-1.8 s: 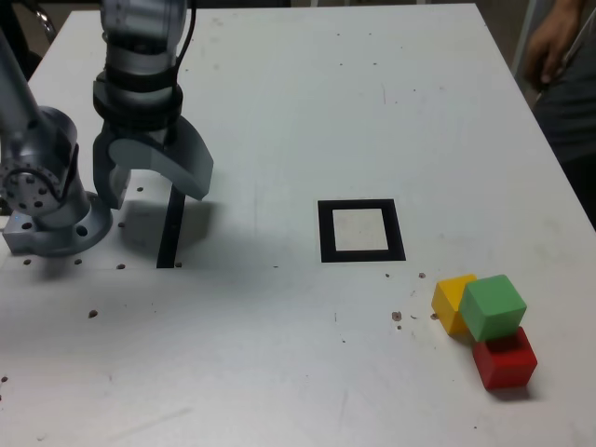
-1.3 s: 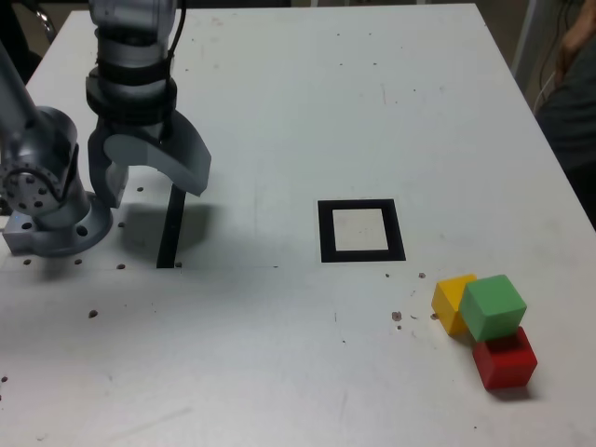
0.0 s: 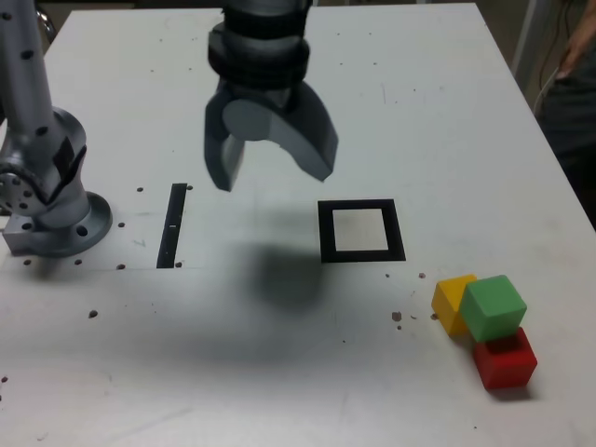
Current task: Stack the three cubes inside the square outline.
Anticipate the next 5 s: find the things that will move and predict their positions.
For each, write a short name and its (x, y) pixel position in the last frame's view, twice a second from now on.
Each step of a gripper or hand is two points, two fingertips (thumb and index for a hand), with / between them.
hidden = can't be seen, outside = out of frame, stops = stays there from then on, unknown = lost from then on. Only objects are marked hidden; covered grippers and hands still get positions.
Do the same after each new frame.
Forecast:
green cube: (493, 307) (493, 307) (493, 307) (493, 307) (493, 307) (493, 307) (493, 307) (434, 324) (363, 344) (330, 354) (330, 354)
hand: (561, 77)/(563, 71) (555, 78)/(554, 72) (551, 78)/(546, 72) (551, 75)/(546, 68) outside outside outside outside outside outside outside
gripper: (318, 202)/(231, 181) (390, 212)/(298, 188) (470, 234)/(367, 206) (593, 275)/(466, 249) outside/(533, 283) outside/(573, 323) outside/(561, 342) outside/(507, 339) (584, 351)/(472, 317) (573, 370)/(460, 339) (551, 386)/(444, 360)

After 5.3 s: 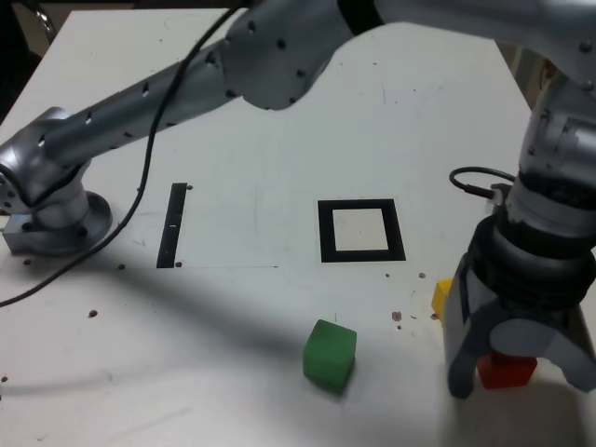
red cube: (505, 358) (506, 358) (509, 359) (492, 321) (475, 283) (457, 246) (405, 188) (379, 190) (361, 208) (359, 218) (359, 223)
gripper: (564, 401)/(458, 377) (554, 395)/(467, 378) (506, 388)/(478, 384) (506, 390)/(477, 386) (515, 365)/(484, 361) (462, 282)/(430, 277) (413, 220)/(385, 216) (387, 221)/(362, 218) (368, 237)/(345, 234) (389, 251)/(339, 244) (413, 252)/(334, 242)

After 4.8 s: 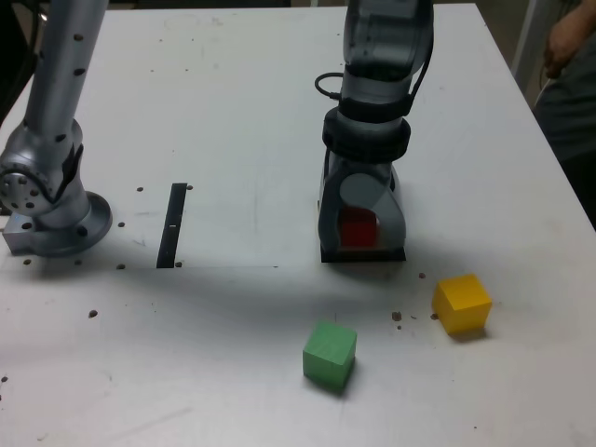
yellow cube: (461, 305) (461, 305) (461, 305) (461, 305) (461, 305) (461, 305) (464, 305) (462, 297) (437, 256) (376, 185) (355, 177)
gripper: (414, 253)/(334, 243) (404, 237)/(324, 227) (409, 245)/(321, 220) (459, 300)/(362, 263) (516, 321)/(416, 294) (497, 311)/(413, 299) (455, 320)/(425, 316) (453, 316)/(430, 313) (433, 271)/(408, 267) (373, 198)/(349, 193) (359, 194)/(336, 190)

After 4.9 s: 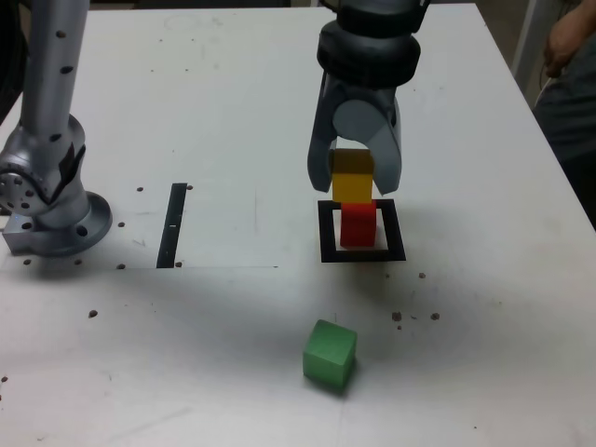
yellow cube: (353, 175) (362, 186) (360, 193) (359, 197) (359, 199) (359, 200) hidden hidden hidden hidden hidden
gripper: (357, 191)/(334, 187) (367, 201)/(345, 198) (363, 208)/(341, 204) (412, 224)/(331, 209) (413, 210)/(331, 198) (386, 195)/(297, 179) (379, 276)/(286, 241) (383, 345)/(292, 304) (377, 374)/(292, 334) (343, 375)/(298, 353) (323, 365)/(300, 354)

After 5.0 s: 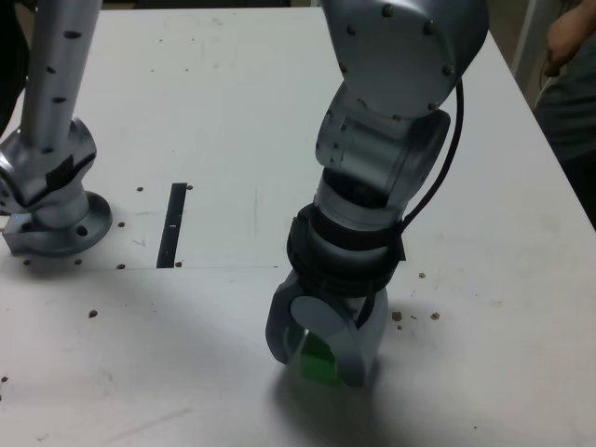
green cube: (325, 354) (324, 324) (323, 294) (321, 264) (332, 219) (346, 185) (356, 162) (359, 164) (363, 169) (365, 173) (366, 176)
gripper: (323, 365)/(300, 354) (322, 362)/(300, 351) (319, 324)/(295, 314) (328, 279)/(303, 271) (338, 234)/(313, 228) (355, 195)/(330, 192) (360, 172)/(337, 169) (365, 179)/(342, 175) (367, 183)/(345, 178) (427, 195)/(339, 178) (422, 193)/(335, 175)

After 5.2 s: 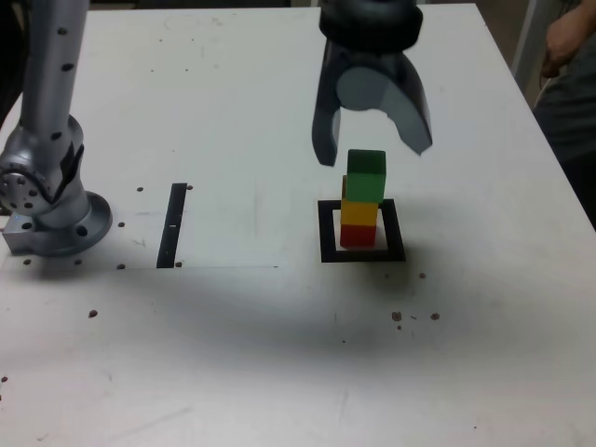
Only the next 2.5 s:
hand: (548, 75)/(544, 67) (548, 75)/(544, 67) (548, 75)/(544, 67) (548, 75)/(544, 67) (544, 81)/(535, 69) (419, 158)/(368, 154)
gripper: (421, 173)/(332, 159) (377, 145)/(285, 132) (327, 146)/(236, 130) (286, 153)/(196, 137) (247, 175)/(160, 159) (222, 198)/(138, 182)

